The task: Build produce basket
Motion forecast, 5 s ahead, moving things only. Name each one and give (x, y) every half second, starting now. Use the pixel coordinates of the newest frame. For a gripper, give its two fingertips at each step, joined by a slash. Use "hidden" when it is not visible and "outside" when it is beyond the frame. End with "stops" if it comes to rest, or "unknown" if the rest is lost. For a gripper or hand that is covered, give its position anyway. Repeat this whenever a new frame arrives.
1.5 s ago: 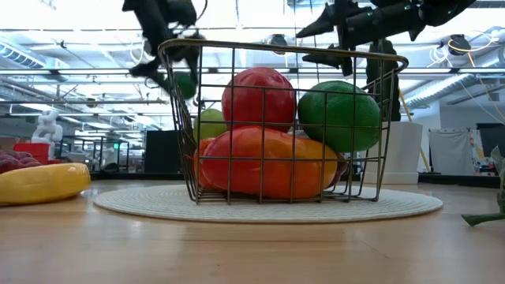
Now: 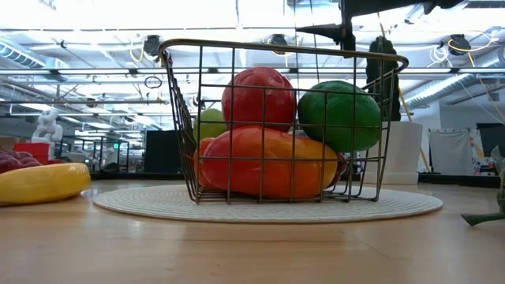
green lime: hidden hidden hidden hidden hidden hidden hidden hidden hidden (260, 2) (287, 54)
robot's left gripper: outside outside outside outside outside outside outside outside outside (256, 27)/outside (294, 91)/(329, 59)
robot's right gripper: outside/(297, 29) outside/(298, 30) outside/(298, 31) outside/(298, 31) outside/(298, 31) outside/(295, 17) outside/(297, 5) outside outside/(319, 1) outside/(335, 21) outside/(374, 23)

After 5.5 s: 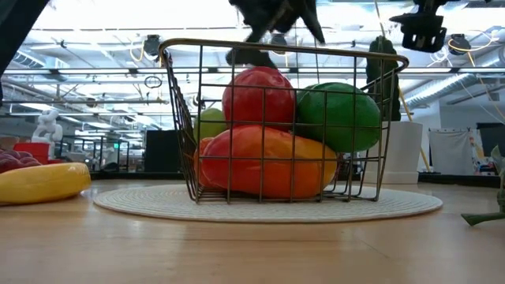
tangerine cluster with leaves: (500, 191) (500, 191) (500, 191) (500, 191) (500, 191) (500, 191) (500, 191) (500, 191) (497, 188) (492, 166) (497, 92)
robot's left gripper: (284, 84)/(321, 48) (234, 21)/outside outside outside outside outside outside outside outside outside outside
robot's right gripper: outside/(390, 17) outside outside outside outside/(501, 143) outside/(498, 176) outside/(493, 182) outside/(488, 190) outside/(469, 203) outside/(489, 190) outside/(502, 153)

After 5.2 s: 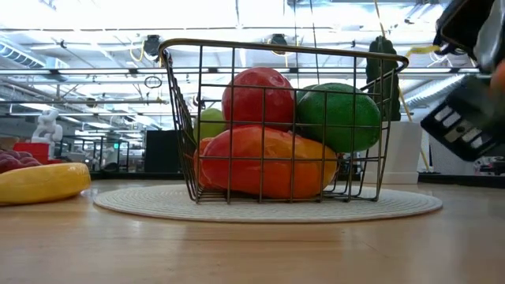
robot's right gripper: outside/(497, 116) outside outside outside outside outside outside outside outside outside outside

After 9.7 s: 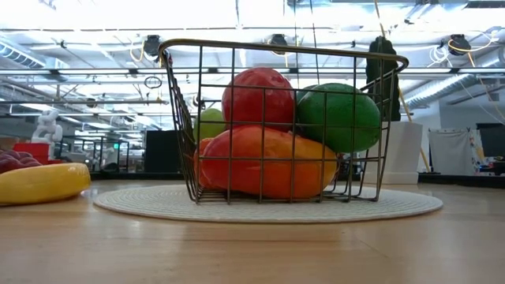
tangerine cluster with leaves: hidden (237, 5) (226, 53) (215, 101) stops
yellow banana: (41, 184) (41, 184) (41, 184) (41, 184) (41, 184) (41, 184) (41, 184) (41, 184) (41, 184) (43, 184) (51, 178)
robot's left gripper: outside outside (240, 53)/(241, 51) (220, 74)/(229, 71) (202, 47)/(223, 33) (168, 34)/(183, 28) (88, 51)/(104, 48) (44, 93)/(75, 93) (58, 133)/(98, 134) (57, 173)/(99, 174) (70, 190)/(94, 190)
robot's right gripper: outside outside outside outside outside outside outside/(344, 5) outside/(349, 8) outside outside outside

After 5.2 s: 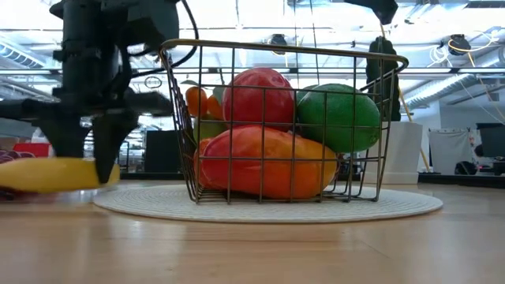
yellow banana: (55, 174) (68, 88) (80, 22) hidden hidden hidden hidden hidden hidden hidden hidden
robot's left gripper: (78, 186)/(100, 186) (98, 110)/(117, 103) (108, 40)/(122, 24) outside outside outside outside outside outside outside outside
robot's right gripper: outside outside/(343, 2) outside/(339, 2) outside outside outside outside outside stops

